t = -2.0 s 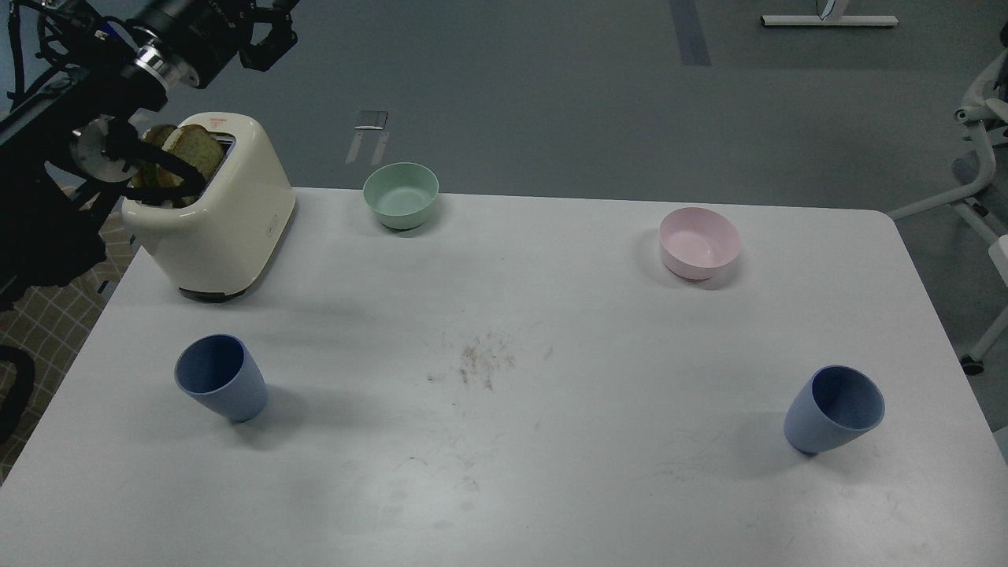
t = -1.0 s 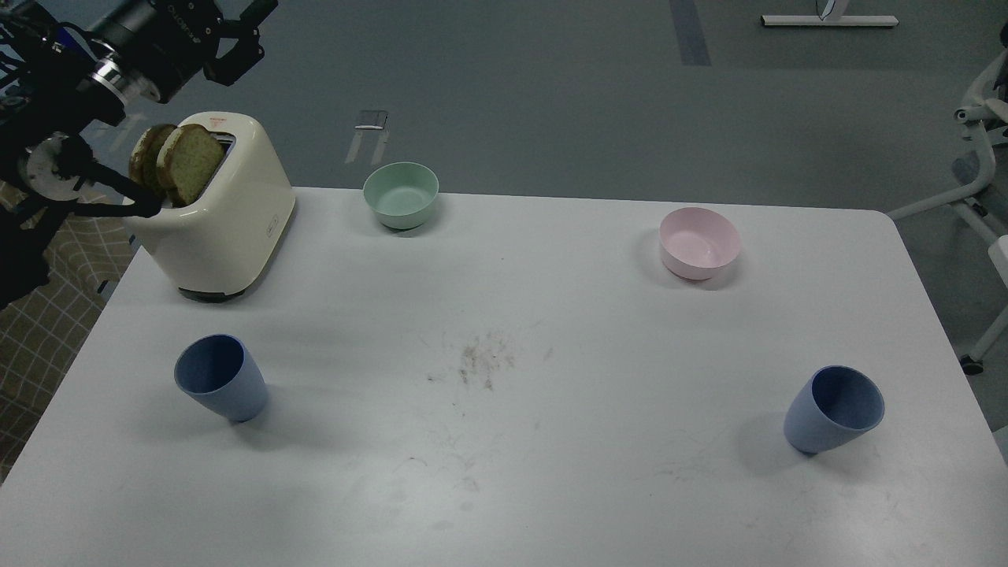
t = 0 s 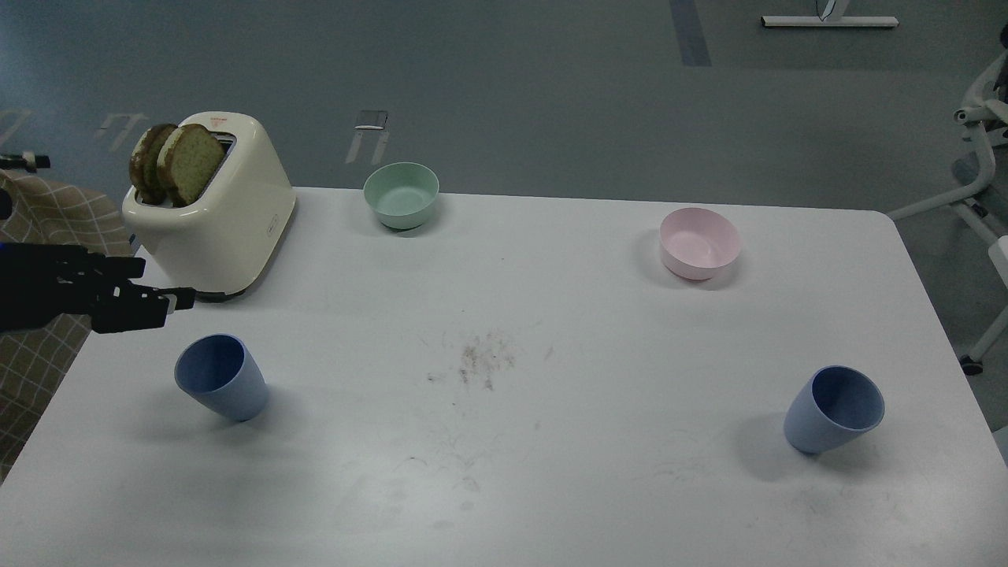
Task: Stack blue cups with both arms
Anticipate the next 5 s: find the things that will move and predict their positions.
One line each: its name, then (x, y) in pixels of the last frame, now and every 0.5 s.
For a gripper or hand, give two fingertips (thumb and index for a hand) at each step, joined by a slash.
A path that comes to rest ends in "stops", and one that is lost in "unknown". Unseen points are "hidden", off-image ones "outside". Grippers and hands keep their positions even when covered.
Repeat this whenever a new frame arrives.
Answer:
blue cup: (222, 378) (222, 378) (222, 378) (251, 329) (405, 300) (507, 332) (505, 347) stops
left robot hand: (192, 296)/(143, 265) (192, 334)/(164, 304) (193, 359)/(191, 333) (212, 318)/(226, 297) (370, 281)/(390, 259) (481, 314)/(500, 290) (484, 325)/(499, 306) (525, 291)/(501, 252) (410, 58)/(374, 21) (348, 32)/(289, 0) (292, 27)/(208, 0)
robot's left gripper: (194, 285)/(149, 261) (212, 347)/(175, 323) (205, 348)/(203, 346) (213, 322)/(213, 322) (385, 263)/(385, 263) (507, 301)/(507, 301) (502, 320)/(497, 311) (530, 306)/(503, 266) (457, 29)/(439, 72) outside/(239, 4) outside/(232, 17)
robot's right gripper: outside outside outside outside outside outside outside outside outside outside (857, 257)/(922, 243)

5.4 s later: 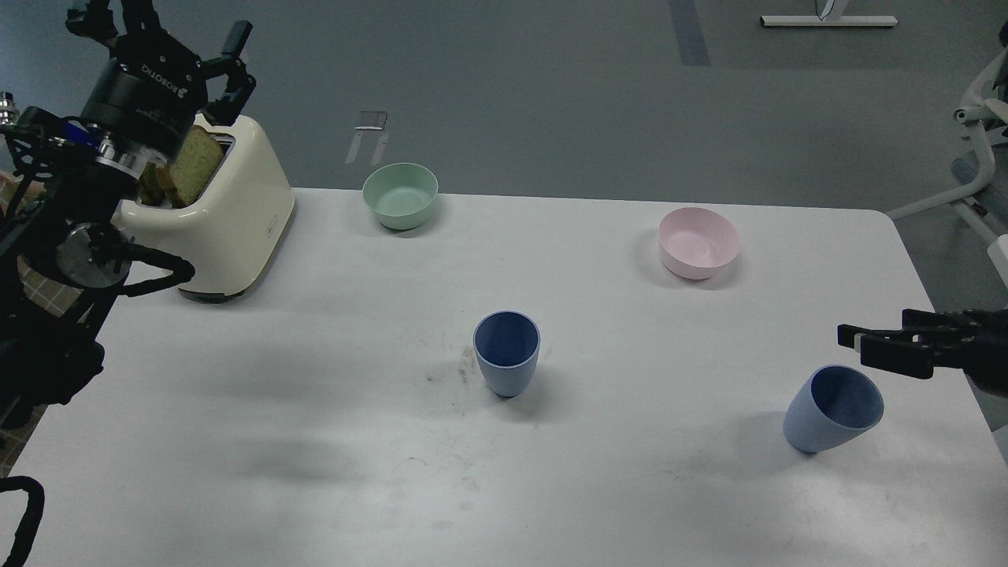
blue cup: (833, 409) (833, 409) (833, 409) (838, 355) (854, 189) (693, 141) (542, 201) (511, 265) (517, 285) (523, 306) (507, 321)
left robot hand: (246, 24)/(142, 0) (252, 29)/(148, 0) (261, 35)/(158, 0) (264, 37)/(162, 0) (262, 35)/(159, 0) (259, 31)/(155, 0) stops
right robot hand: (862, 350)/(839, 334) (848, 384)/(829, 368) (852, 399)/(836, 385) (880, 350)/(864, 335) (915, 194)/(897, 177) (756, 140)/(738, 121) (591, 187)/(571, 171) (548, 246)/(529, 230) (555, 266)/(534, 251) (561, 287)/(539, 273) (552, 296)/(533, 286)
robot's left gripper: outside/(238, 19) outside/(245, 26) outside/(254, 30) outside/(257, 34) outside/(255, 31) outside/(250, 25) stops
robot's right gripper: (841, 337)/(901, 324) (838, 366)/(883, 359) (836, 394)/(865, 391) (860, 395)/(860, 395) (902, 195)/(902, 195) (739, 87)/(739, 87) (553, 192)/(553, 192) (531, 236)/(531, 236) (542, 269)/(542, 269) (544, 279)/(545, 278) (536, 296)/(551, 283)

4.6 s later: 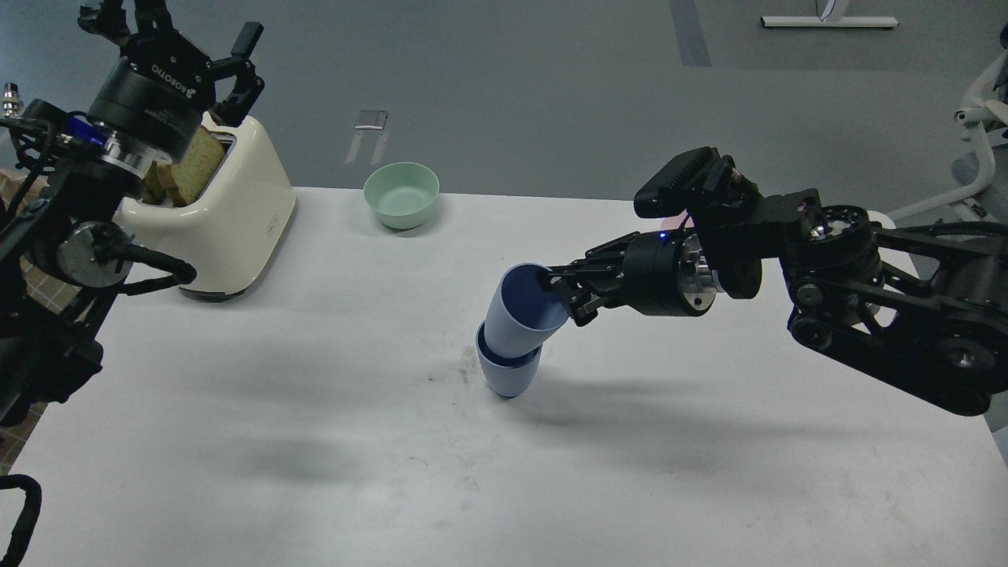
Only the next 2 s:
blue cup: (524, 310) (502, 324) (512, 332) (513, 331) (499, 329)
right robot hand: (562, 291)/(540, 277) (550, 298)/(531, 288) (545, 213)/(521, 201) outside (953, 22)/(972, 0)
robot's right gripper: (544, 284)/(547, 281) (535, 295)/(551, 282) (521, 203)/(566, 178) outside outside

